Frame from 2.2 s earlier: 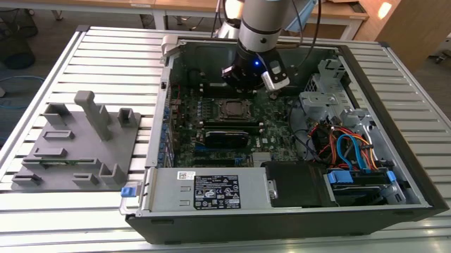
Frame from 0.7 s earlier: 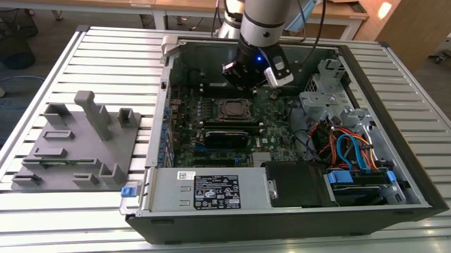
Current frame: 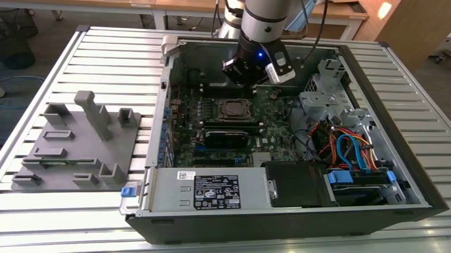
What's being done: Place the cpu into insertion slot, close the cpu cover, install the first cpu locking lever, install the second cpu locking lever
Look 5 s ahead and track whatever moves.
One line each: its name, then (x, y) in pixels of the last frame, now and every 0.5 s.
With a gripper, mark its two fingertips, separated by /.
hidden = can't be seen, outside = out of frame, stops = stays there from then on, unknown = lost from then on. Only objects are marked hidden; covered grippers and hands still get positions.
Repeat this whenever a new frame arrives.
gripper: (245, 93)/(245, 93) (245, 95)/(245, 95) (246, 98)/(245, 98) (246, 100)/(246, 100) (246, 100)/(246, 100) (246, 100)/(246, 100) (246, 101)/(246, 101) (246, 103)/(246, 103) (244, 105)/(244, 105) (242, 108)/(242, 108) (241, 111)/(241, 111)

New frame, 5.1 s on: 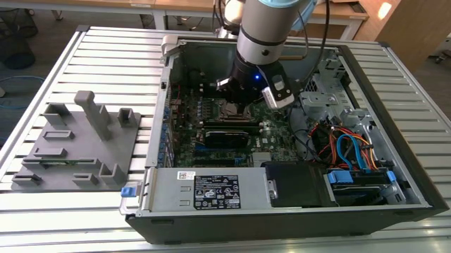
metal cpu locking lever: (245, 112) (241, 113) (239, 113) (238, 114) (237, 115) (236, 115) (235, 116) stops
gripper: (240, 112)/(240, 112) (236, 113)/(236, 113) (232, 114)/(232, 114) (232, 114)/(232, 114) (232, 115)/(231, 115) (228, 116)/(228, 116) (226, 116)/(226, 116) stops

